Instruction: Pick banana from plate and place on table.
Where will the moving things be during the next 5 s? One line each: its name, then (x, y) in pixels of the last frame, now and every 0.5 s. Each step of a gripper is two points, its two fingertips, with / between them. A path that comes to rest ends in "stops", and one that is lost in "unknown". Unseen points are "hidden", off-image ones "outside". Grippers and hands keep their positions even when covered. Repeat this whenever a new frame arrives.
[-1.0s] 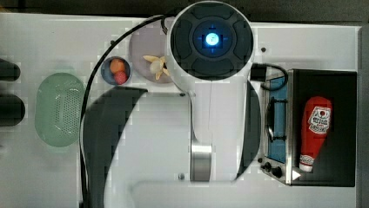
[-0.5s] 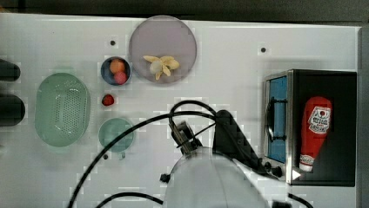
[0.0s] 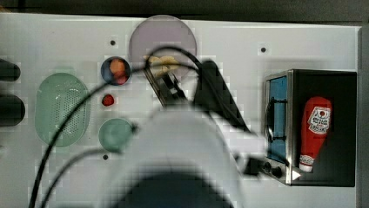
peeled yellow banana: (161, 66) hidden hidden hidden hidden (161, 66) hidden (165, 59) hidden hidden hidden
gripper: (193, 125)/(171, 83) (159, 95)/(145, 66) (166, 81)/(155, 57) (176, 62)/(166, 38) (168, 72)/(158, 52) (161, 65)/(154, 52) (163, 58)/(160, 51) (165, 50)/(162, 44) (180, 32)/(175, 21) (204, 96)/(201, 86) (197, 134)/(195, 126)

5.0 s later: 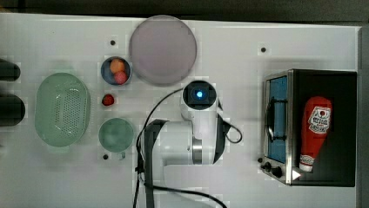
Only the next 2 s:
gripper: (199, 130)/(196, 122) (197, 144)/(189, 122) (198, 123)/(186, 97) (209, 113)/(190, 76) (210, 128)/(190, 88)

